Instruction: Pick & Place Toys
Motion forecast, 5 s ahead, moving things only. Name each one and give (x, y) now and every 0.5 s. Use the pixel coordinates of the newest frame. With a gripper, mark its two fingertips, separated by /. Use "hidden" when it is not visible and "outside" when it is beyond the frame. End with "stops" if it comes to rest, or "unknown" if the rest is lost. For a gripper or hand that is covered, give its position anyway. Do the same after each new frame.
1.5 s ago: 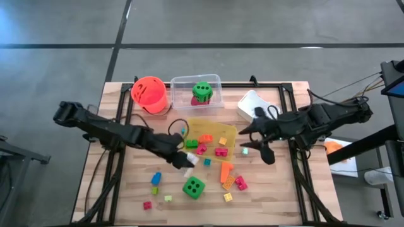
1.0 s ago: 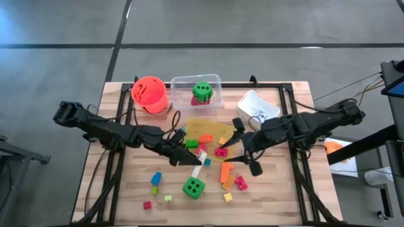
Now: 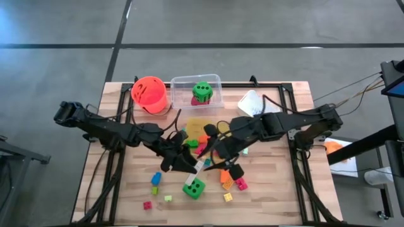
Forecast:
white card box: (194, 173) (193, 173) (192, 174) (195, 176) (207, 135) (226, 115) (246, 104) (253, 101) (252, 104) (251, 107) (250, 109)
robot's left gripper: (200, 167)/(196, 172) (200, 168)/(194, 174) (200, 167)/(194, 173) (200, 164)/(193, 169) (179, 147)/(175, 154) (168, 139)/(170, 146) stops
robot's right gripper: (205, 170)/(199, 159) (201, 172)/(196, 164) (201, 171)/(199, 168) (205, 172)/(203, 169) (214, 137)/(214, 134) (249, 98)/(251, 96) (262, 96)/(264, 95) (253, 97)/(255, 97) (255, 103)/(257, 103) (256, 107)/(257, 108) (254, 107)/(256, 108)

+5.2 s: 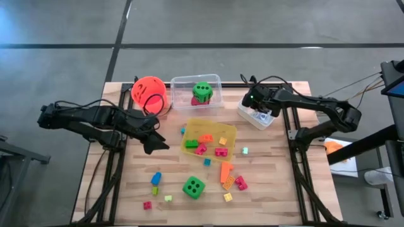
robot's right gripper: (254, 107)/(257, 108) (252, 107)/(259, 110) (253, 108)/(261, 111) (253, 108)/(260, 110) (246, 119)/(253, 117) (248, 143)/(255, 141) (241, 147)/(249, 146) (241, 151)/(249, 150) (244, 151)/(247, 150) (247, 148)/(250, 148) (229, 135)/(232, 133)

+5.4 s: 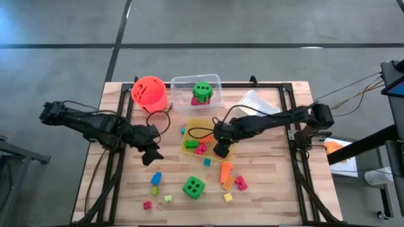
blue rounded block: (156, 178) (156, 178) (156, 178) (156, 178) (156, 178) (156, 178) (156, 178) hidden hidden hidden (170, 156)
robot's left gripper: (160, 149)/(163, 158) (157, 153)/(161, 162) (157, 153)/(161, 162) (157, 153)/(161, 162) (157, 153)/(161, 162) (158, 156)/(163, 164) (150, 170)/(158, 177) (151, 175)/(160, 183) (151, 178)/(159, 186) (156, 180)/(160, 183) (165, 169)/(169, 171)
robot's right gripper: (220, 141)/(222, 138) (217, 141)/(218, 139) (213, 142)/(215, 139) (214, 144)/(215, 141) (214, 144)/(216, 141) (212, 147)/(217, 135) (214, 135)/(222, 123) (217, 129)/(225, 117) (219, 132)/(227, 120) (220, 133)/(228, 121) (221, 136)/(229, 124)

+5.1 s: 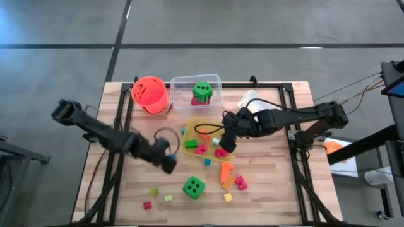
blue rounded block: (170, 156) (186, 130) (192, 128) (195, 130) (194, 136) (193, 138) hidden hidden (193, 141) (193, 144) (190, 150)
robot's left gripper: (171, 162)/(174, 164) (187, 136)/(190, 137) (192, 133)/(194, 135) (193, 134)/(196, 138) (193, 136)/(195, 140) (190, 137)/(192, 141) (192, 136)/(194, 141) (191, 140)/(193, 144) (192, 145)/(194, 149) (190, 143)/(196, 153) (194, 139)/(201, 150)
robot's right gripper: (221, 135)/(229, 123) (229, 127)/(238, 115) (233, 122)/(242, 110) (233, 122)/(242, 110) (233, 123)/(242, 111) (233, 124)/(242, 111) (233, 125)/(242, 112) stops

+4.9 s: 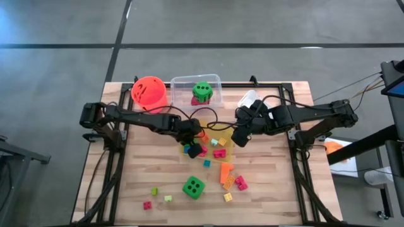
small mint block: (214, 142) (214, 142) (214, 142) (215, 142) (219, 143) (222, 143) stops
blue rounded block: (189, 149) (190, 150) (190, 150) (191, 150) (195, 151) (198, 152) stops
yellow translucent tray: (206, 141) (207, 141) (207, 141) (208, 141) (212, 142) (215, 142) stops
orange arch block: (202, 136) (202, 136) (202, 136) (203, 136) (207, 136) (210, 137) stops
green rectangular block: (190, 143) (190, 143) (190, 143) (191, 143) (195, 144) (198, 145) stops
pink block: (202, 151) (202, 151) (202, 151) (203, 151) (207, 152) (210, 152) stops
pink block: (219, 153) (219, 153) (219, 153) (221, 153) (225, 154) (228, 154) stops
small yellow block: (222, 142) (222, 142) (222, 142) (224, 142) (227, 143) (230, 143) stops
robot's left gripper: (194, 140)/(201, 152) (177, 131)/(189, 140) (164, 132)/(175, 135) (170, 133)/(178, 135) (176, 135)/(183, 137) (179, 133)/(186, 135) (181, 130)/(188, 133) (183, 130)/(191, 133) (180, 130)/(192, 134) (180, 132)/(192, 135) (179, 128)/(192, 130)

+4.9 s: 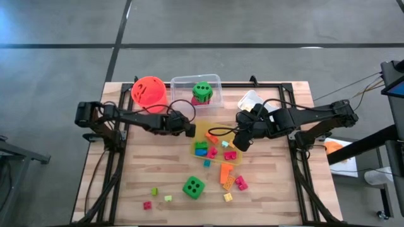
teal block: hidden hidden hidden hidden hidden hidden (188, 124) (195, 140) (197, 146) (198, 149) (198, 150)
robot's left gripper: (180, 128)/(192, 130) (181, 131)/(193, 133) (182, 130)/(193, 132) (185, 130)/(191, 131) (186, 131)/(191, 132) (182, 133)/(185, 135) (185, 125)/(188, 127) (197, 140)/(199, 143) (199, 148)/(200, 153) stops
robot's right gripper: (234, 132)/(242, 118) (234, 131)/(242, 118) (234, 131)/(243, 118) (234, 132)/(243, 118) (234, 132)/(243, 118) (234, 132)/(242, 118) (233, 131)/(242, 118) (232, 129)/(243, 119) (232, 134)/(243, 125) (232, 138)/(242, 128) (234, 145)/(244, 134)

